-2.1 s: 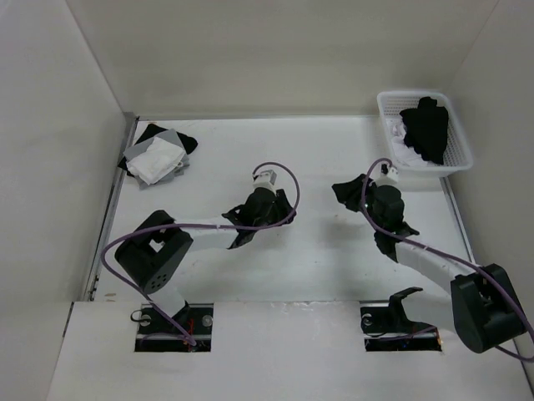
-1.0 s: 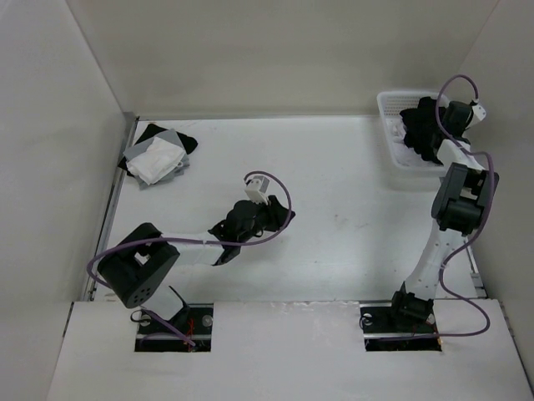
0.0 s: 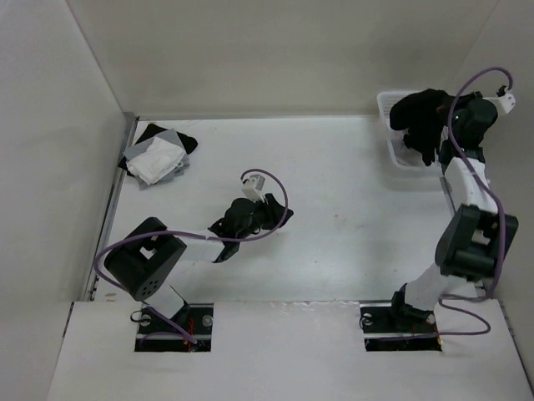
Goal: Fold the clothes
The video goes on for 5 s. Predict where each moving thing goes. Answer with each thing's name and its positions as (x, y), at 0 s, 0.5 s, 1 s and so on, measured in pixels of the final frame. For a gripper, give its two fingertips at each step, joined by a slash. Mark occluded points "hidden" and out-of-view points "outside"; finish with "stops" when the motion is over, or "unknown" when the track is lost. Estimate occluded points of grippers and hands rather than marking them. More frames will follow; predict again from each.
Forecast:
black tank top: (422, 121) (348, 182) (297, 211) (288, 209) (289, 209) (284, 207) (260, 202) (247, 203) (259, 200) (269, 200) (269, 200)
robot's left gripper: (285, 211)/(292, 211) (255, 194)/(262, 192) (218, 193)/(225, 189) (238, 243)/(250, 242) (250, 253)/(263, 253) (254, 239)/(256, 238) (188, 139)/(189, 139) (182, 92)/(186, 91) (209, 119)/(220, 113) (226, 201)/(228, 200) (207, 252)/(216, 247)
robot's right gripper: (445, 96)/(445, 96) (403, 102)/(403, 102) (313, 158)/(315, 160) (297, 217)/(301, 218) (290, 269)/(305, 267) (286, 256)/(286, 256) (366, 163)/(366, 163) (334, 112)/(334, 112) (324, 89)/(333, 93) (300, 188)/(300, 188) (302, 232)/(302, 232)

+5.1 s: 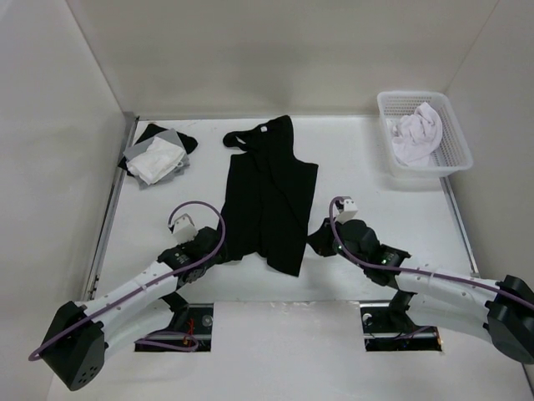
black tank top: (269, 200) (269, 200) (269, 200) (269, 200) (269, 200) (269, 200) (269, 200) (268, 199) (265, 195) (264, 207) (267, 187)
robot's left gripper: (205, 258)/(213, 253) (208, 257)/(214, 253) (212, 250)/(214, 249) (215, 233)/(217, 231) (217, 233)/(219, 232) (220, 233)/(222, 232) (220, 232)/(222, 231) (219, 232)/(221, 230) (171, 169)/(173, 168) (61, 124)/(61, 123) (171, 131)/(173, 129)
robot's right gripper: (306, 238)/(306, 238) (305, 238)/(307, 238) (305, 247)/(311, 246) (297, 269)/(304, 269) (295, 272)/(302, 272) (295, 271)/(302, 272) (292, 272)/(298, 272) (297, 270)/(297, 270) (347, 191)/(347, 191) (440, 103)/(440, 103) (355, 114)/(355, 114)

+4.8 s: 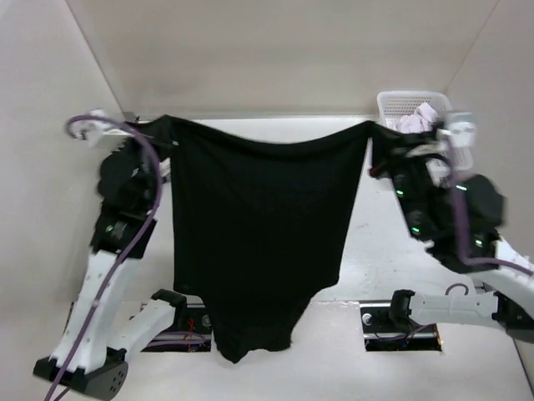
black tank top: (261, 226) (275, 134) (262, 124) (259, 147) (259, 182) (261, 179) (262, 168) (262, 168) (262, 168) (262, 168) (262, 172)
robot's left gripper: (163, 116)/(165, 114) (168, 79)/(170, 77) (148, 67)/(149, 65) (178, 206)/(180, 205) (183, 227)/(185, 225) (189, 141)/(191, 139) (195, 169)/(201, 162) (195, 212)/(202, 202) (201, 202)/(203, 199) (200, 202)/(201, 200) (195, 189)/(196, 187)
robot's right gripper: (372, 120)/(372, 120) (356, 48)/(356, 48) (363, 74)/(363, 74) (331, 229)/(331, 229) (323, 256)/(323, 256) (322, 130)/(322, 130) (321, 162)/(321, 162) (318, 203)/(321, 204) (317, 204)/(323, 207) (318, 200)/(319, 200) (327, 193)/(327, 193)

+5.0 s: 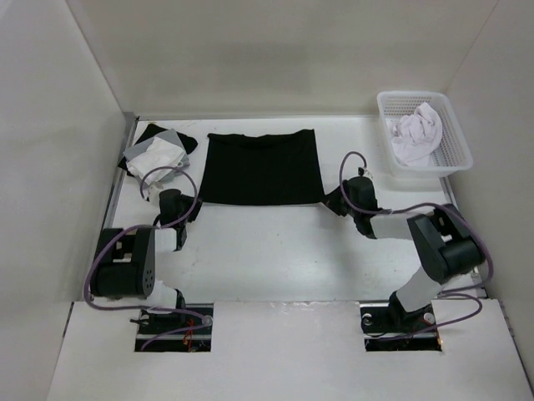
black tank top: (262, 169) (266, 215) (269, 213) (271, 209) (273, 207) (274, 210) (277, 212) (288, 212) (281, 209) (272, 213) (272, 213)
robot's left gripper: (199, 199)/(200, 197) (165, 172)/(166, 171) (190, 180)/(191, 179) (201, 155)/(203, 153) (200, 200)/(201, 198) (201, 229)/(204, 225) (207, 216)/(211, 213) (227, 210)/(230, 208) (226, 205)/(229, 203) (212, 200)/(215, 197) (257, 209)/(260, 207)
robot's right gripper: (321, 198)/(321, 198) (364, 188)/(364, 188) (339, 180)/(339, 180) (334, 153)/(334, 153) (344, 200)/(344, 200) (339, 226)/(345, 230) (333, 214)/(336, 217) (348, 200)/(348, 200) (286, 188)/(286, 188) (246, 208)/(252, 207) (282, 208)/(282, 208)

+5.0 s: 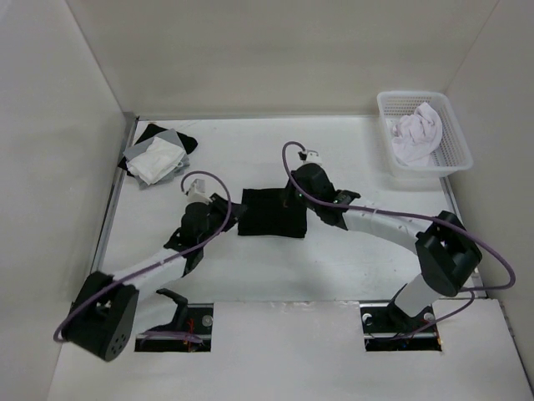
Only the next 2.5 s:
robot's left gripper: (242, 208)/(245, 206) (248, 222)/(251, 220) (233, 204)/(239, 201) (184, 219)/(195, 210) (192, 222)/(203, 214) unknown
robot's right gripper: (279, 196)/(279, 196) (285, 216)/(285, 216) (310, 198)/(313, 199) (350, 188)/(360, 194) (346, 195)/(356, 201) unknown

